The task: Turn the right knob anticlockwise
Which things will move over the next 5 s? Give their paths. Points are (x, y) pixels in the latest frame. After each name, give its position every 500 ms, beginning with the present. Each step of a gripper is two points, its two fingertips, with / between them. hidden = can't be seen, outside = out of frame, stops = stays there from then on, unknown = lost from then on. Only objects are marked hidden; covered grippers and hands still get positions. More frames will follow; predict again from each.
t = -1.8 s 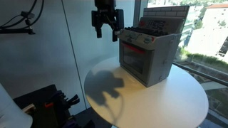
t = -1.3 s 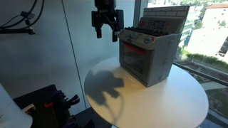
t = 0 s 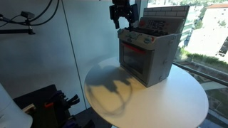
gripper: (131, 32)/(118, 29) (137, 33)/(126, 29) (139, 35)/(129, 31) (139, 36)/(129, 31) (138, 34)/(131, 27) (141, 34)/(137, 24) (142, 37)/(141, 25) (142, 37)/(143, 23) (142, 38)/(144, 23) (143, 39)/(146, 25) (144, 39)/(148, 24)

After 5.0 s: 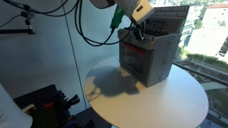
gripper: (144, 39)/(148, 24) (145, 39)/(149, 25) (145, 40)/(149, 26) (146, 40)/(150, 26) (147, 40)/(151, 26) (149, 38)/(150, 32) (149, 37)/(151, 31) (147, 39)/(151, 26) stops

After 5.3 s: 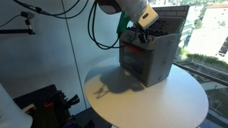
gripper: (147, 41)/(150, 27) (148, 41)/(150, 28) (148, 42)/(150, 33) (149, 41)/(150, 36) (149, 41)/(149, 36) (149, 41)/(148, 37) (149, 41)/(147, 37) (149, 41)/(147, 38) (150, 40)/(146, 37) (150, 38)/(141, 31) (138, 38)/(131, 31)

